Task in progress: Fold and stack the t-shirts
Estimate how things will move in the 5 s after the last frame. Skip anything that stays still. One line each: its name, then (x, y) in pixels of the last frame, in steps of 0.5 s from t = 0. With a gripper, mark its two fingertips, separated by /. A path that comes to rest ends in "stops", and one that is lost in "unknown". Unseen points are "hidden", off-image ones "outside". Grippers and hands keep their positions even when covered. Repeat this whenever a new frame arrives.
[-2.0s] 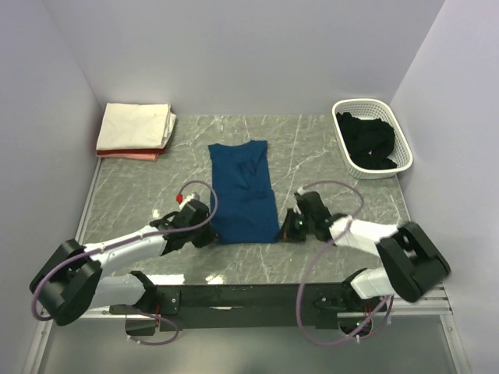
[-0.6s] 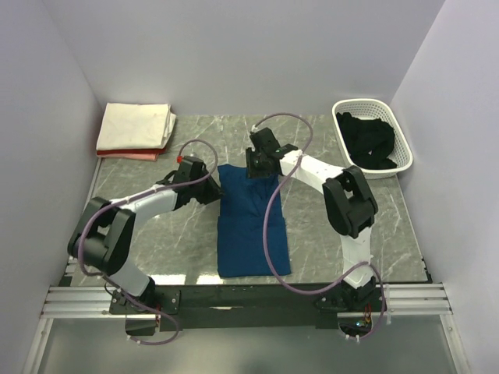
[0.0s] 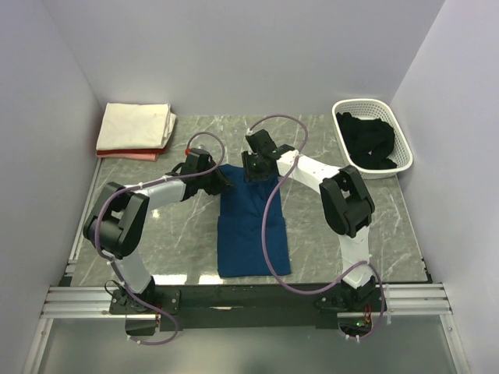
robot's left gripper: (230, 187)/(233, 185) (230, 188)/(233, 186) (231, 188)/(234, 186) (231, 189)/(234, 187) (214, 182)/(223, 173) (207, 197)/(218, 187) (206, 200)/(209, 198) (204, 197)/(204, 197) (204, 188)/(206, 186) stops
robot's right gripper: (245, 181)/(252, 181) (251, 190)/(253, 189) (262, 179)/(262, 179) (276, 194)/(276, 194) (240, 192)/(240, 192) (207, 228)/(207, 228) (195, 226)/(197, 225) (235, 195)/(242, 195) (238, 192)/(244, 192) (236, 191)/(242, 190) (242, 195)/(242, 195)

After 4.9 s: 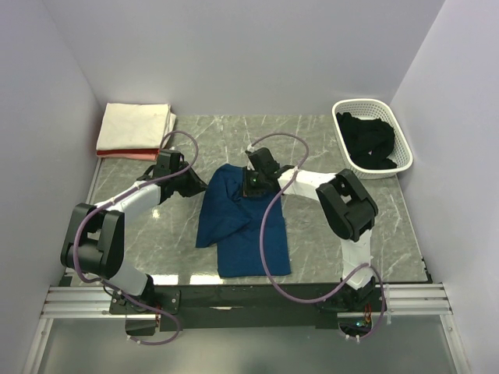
robot's left gripper: (205, 188)/(207, 186) (205, 184)/(208, 182) (230, 178)/(237, 174) (242, 195)/(248, 193) (250, 197)/(257, 195) (256, 194)/(256, 194) (255, 193)/(255, 193) (252, 195)/(254, 194) (248, 197)/(251, 196) (244, 195)/(247, 194) (253, 192)/(259, 190)
robot's right gripper: (240, 195)/(240, 195) (250, 191)/(250, 191) (262, 197)/(262, 197) (268, 192)/(268, 192) (267, 192)/(267, 192) (266, 192)/(266, 192) (266, 190)/(270, 192) (267, 186)/(274, 188) (256, 185)/(266, 186) (265, 191)/(265, 191) (273, 193)/(273, 193)

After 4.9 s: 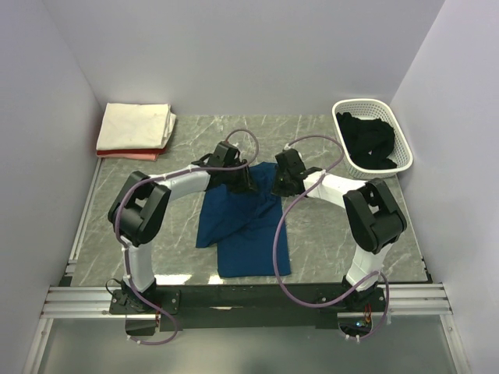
robot's left gripper: (252, 192)/(258, 190) (256, 195)/(263, 192) (260, 194)/(260, 194) (244, 193)/(244, 193) (230, 205)/(230, 205) (228, 215)/(228, 215) (230, 214)/(230, 214) stops
robot's right gripper: (273, 193)/(273, 193) (273, 193)/(273, 193) (273, 192)/(273, 192) (265, 186)/(269, 187) (254, 171)/(262, 173) (231, 184)/(238, 184) (229, 191)/(236, 191) (229, 185)/(229, 185) (227, 182)/(228, 182) (228, 188)/(232, 188) (227, 182)/(227, 182)

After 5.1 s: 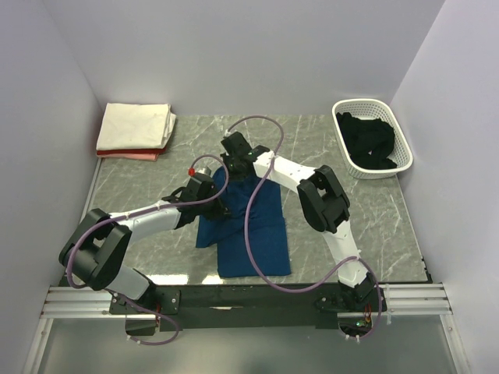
robot's left gripper: (230, 211)/(230, 211) (229, 206)/(229, 206) (236, 198)/(236, 198) (261, 197)/(261, 197) (263, 200)/(275, 198) (208, 184)/(216, 179) (187, 208)/(194, 201) (191, 235)/(198, 227) (193, 249)/(201, 241) (200, 243)/(203, 240) (200, 239)/(200, 239)
robot's right gripper: (227, 181)/(227, 181) (224, 164)/(224, 164) (232, 170)/(232, 170) (256, 170)/(256, 170) (267, 172)/(276, 174) (248, 182)/(256, 183) (215, 224)/(223, 219) (226, 219)/(235, 215) (225, 219)/(231, 216) stops

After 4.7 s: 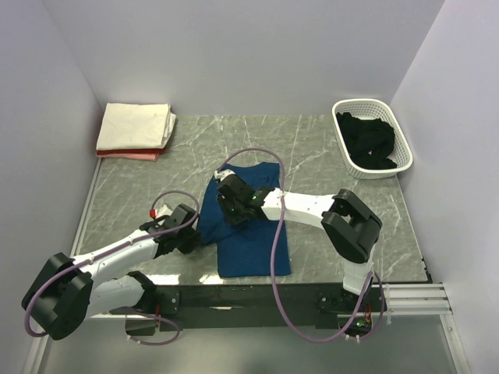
robot's left gripper: (200, 242)/(200, 241) (200, 236)/(200, 236) (211, 193)/(211, 193) (249, 157)/(249, 157) (273, 164)/(273, 164) (287, 173)/(287, 173) (273, 175)/(273, 175) (253, 173)/(253, 173) (242, 173)/(247, 171) (241, 168)/(243, 167) (258, 197)/(258, 197)
robot's right gripper: (226, 220)/(232, 217) (229, 220)/(229, 220) (247, 199)/(247, 199) (270, 194)/(270, 194) (280, 203)/(280, 203) (283, 211)/(283, 211) (281, 208)/(281, 208) (266, 201)/(266, 201) (251, 203)/(259, 204) (261, 186)/(265, 188) (256, 198)/(257, 199)

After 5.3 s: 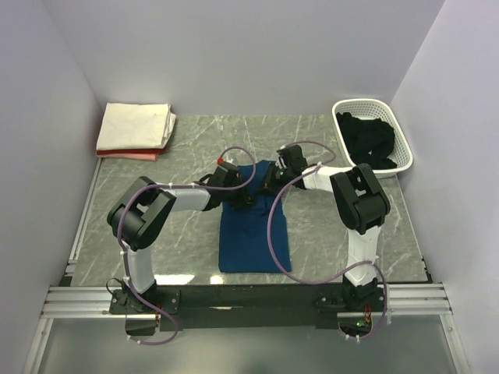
blue t-shirt: (253, 219) (250, 214) (250, 210) (250, 209) (250, 209) (250, 209) (250, 209) (250, 209) (250, 210) (250, 216) (249, 203)
robot's left gripper: (254, 203)/(254, 203) (246, 191)/(246, 191) (250, 185)/(250, 184) (256, 203)/(257, 203) (252, 198)/(257, 196) (220, 201)/(226, 197) (210, 248)/(216, 243) (211, 255)/(218, 250) (219, 255)/(219, 255) (220, 258)/(220, 258) (217, 215)/(217, 215)
robot's right gripper: (255, 192)/(256, 192) (255, 181)/(256, 182) (254, 174)/(255, 175) (253, 174)/(254, 175) (256, 165)/(260, 169) (278, 184)/(283, 187) (283, 254)/(288, 257) (279, 252)/(284, 256) (279, 257)/(279, 257) (283, 263)/(283, 263) (282, 218)/(282, 218)

